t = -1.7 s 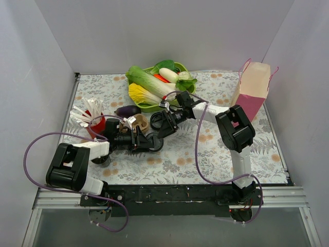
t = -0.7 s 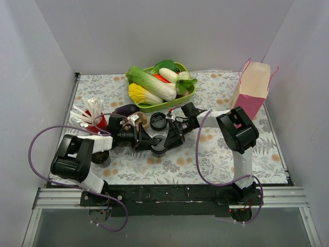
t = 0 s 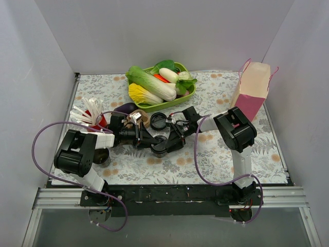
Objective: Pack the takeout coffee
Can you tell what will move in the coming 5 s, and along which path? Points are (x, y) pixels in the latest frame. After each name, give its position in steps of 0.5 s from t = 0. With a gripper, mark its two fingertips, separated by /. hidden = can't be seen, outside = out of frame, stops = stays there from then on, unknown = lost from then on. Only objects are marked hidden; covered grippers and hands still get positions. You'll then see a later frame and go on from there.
dark lidded coffee cup: (159, 146) (159, 144) (159, 142) (159, 141) (159, 140) (163, 137) (165, 135) (165, 134) stops
purple eggplant: (125, 109) (125, 108) (124, 106) (122, 104) stops
robot's left gripper: (153, 146)/(156, 142) (152, 141)/(155, 138) (152, 141)/(157, 137) (156, 140)/(159, 135) (155, 139)/(159, 135) (157, 140)/(161, 134) (157, 137)/(162, 131) (157, 137)/(160, 130) (157, 136)/(161, 131) (158, 136)/(161, 130) (157, 134)/(162, 127)
robot's right gripper: (165, 147)/(167, 152) (162, 141)/(164, 146) (163, 143)/(165, 147) (164, 144)/(166, 148) (162, 143)/(165, 148) (167, 138)/(173, 138) (170, 136)/(177, 135) (169, 135)/(174, 135) (170, 134)/(173, 137) (170, 134)/(173, 137) (172, 130)/(177, 133)

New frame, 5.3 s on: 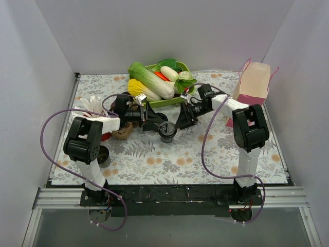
dark lidded coffee cup: (168, 132) (167, 133) hidden hidden (177, 116) stops
robot's left gripper: (159, 128)/(163, 121) (156, 121)/(161, 119) (142, 79)/(151, 81) (130, 79)/(142, 84) (131, 87)/(142, 90) (127, 83)/(140, 89) (121, 103)/(133, 108) (121, 112)/(131, 117) (125, 117)/(131, 120) stops
robot's right gripper: (175, 127)/(180, 128) (185, 128)/(188, 116) (163, 151)/(163, 151) (166, 147)/(166, 147) (172, 136)/(172, 136) (175, 135)/(175, 135) (182, 107)/(189, 96) (187, 114)/(195, 106) stops

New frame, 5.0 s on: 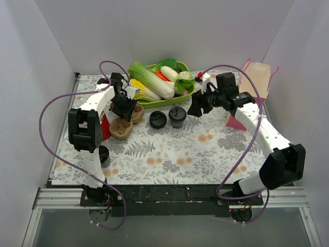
pink and tan paper bag: (249, 96) (249, 96) (249, 96) (249, 96) (249, 96) (245, 101) (237, 125) (230, 137) (224, 140) (223, 141) (220, 134)
brown pulp cup carrier: (126, 120) (126, 115) (130, 108) (132, 103) (141, 100) (165, 78) (212, 82) (232, 102) (235, 96) (231, 109) (224, 123)
robot's left gripper: (124, 118)/(130, 121) (125, 117)/(129, 118) (128, 108)/(132, 110) (131, 103)/(135, 104) (135, 100)/(139, 102) (160, 78)/(162, 82) (208, 84)/(207, 91) (226, 102)/(225, 109) (229, 94)/(228, 102) (223, 112)/(221, 119) (218, 118)/(216, 124)
robot's right gripper: (188, 112)/(195, 106) (193, 99)/(201, 92) (253, 61)/(266, 58) (267, 84)/(284, 83) (264, 91)/(267, 91) (261, 92)/(261, 92) (248, 112)/(248, 112) (240, 121)/(240, 121) (235, 126)/(235, 126) (234, 124)/(234, 124) (236, 119)/(236, 119)

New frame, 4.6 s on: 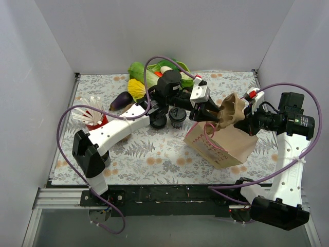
pink and tan paper bag: (222, 141) (220, 132) (218, 135) (215, 142) (214, 143) (214, 143) (213, 141) (212, 139) (209, 140) (207, 143) (205, 146)
brown pulp cup carrier: (230, 112) (223, 127) (223, 141) (218, 146) (216, 146) hidden hidden hidden hidden hidden hidden
robot's left gripper: (221, 113)/(220, 119) (216, 122)/(214, 128) (218, 137)/(215, 143) (211, 136)/(207, 141) (209, 139)/(205, 144) (206, 137)/(202, 142) (203, 138)/(200, 142) (205, 134)/(197, 147) (207, 136)/(206, 154) (212, 107)/(219, 126) (211, 85)/(219, 102)
robot's right gripper: (234, 124)/(234, 124) (236, 118)/(236, 118) (228, 122)/(228, 122) (225, 128)/(225, 128) (223, 130)/(223, 130) (221, 131)/(221, 131) (220, 132)/(220, 132) (220, 131)/(220, 131) (218, 123)/(218, 123) (217, 125)/(217, 125) (218, 126)/(218, 126)

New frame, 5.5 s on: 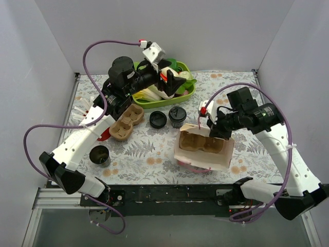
pink and tan paper bag: (204, 148) (202, 150) (199, 153) (198, 153) (196, 147) (189, 137) (181, 141) (182, 138) (182, 138) (182, 138) (168, 140)
brown pulp cup carrier: (202, 143) (197, 151) (196, 160) (196, 162) (193, 154) (185, 136) (181, 147) hidden hidden hidden hidden
robot's left gripper: (171, 62)/(186, 78) (165, 66)/(180, 81) (163, 70)/(177, 84) (178, 101)/(181, 114) (183, 111)/(184, 122) (154, 66)/(164, 75) (152, 60)/(162, 69) (153, 84)/(161, 92) (177, 96)/(179, 108) (179, 112)/(179, 114) (157, 118)/(157, 118)
robot's right gripper: (210, 135)/(210, 135) (207, 136)/(207, 136) (203, 138)/(206, 122) (206, 135)/(210, 117) (207, 132)/(207, 132) (203, 115)/(203, 115) (199, 138)/(201, 126) (199, 114)/(206, 98) (213, 95)/(224, 84) (213, 107)/(223, 97) (202, 107)/(208, 95)

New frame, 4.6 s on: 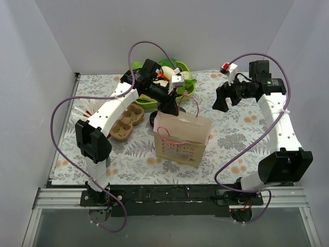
dark lidded coffee cup: (177, 117) (177, 117) (177, 117) (178, 118) (178, 119) (178, 119) (176, 118) (174, 118) (172, 116) stops
pink and tan paper bag: (182, 138) (166, 140) (153, 141) (152, 140) stops
robot's left gripper: (178, 112)/(178, 115) (154, 117)/(154, 118) (138, 125)/(138, 126) (130, 126)/(133, 132) (130, 125)/(133, 132) (130, 125)/(133, 131) (130, 125)/(133, 131) stops
robot's right gripper: (213, 107)/(223, 96) (200, 107)/(206, 96) (188, 111)/(194, 99) (175, 113)/(179, 100) (175, 117)/(176, 103) (177, 120)/(177, 107) (180, 120)/(179, 108) (177, 119)/(177, 116) (177, 119)/(177, 119) (185, 116)/(186, 113) (170, 110)/(182, 104)

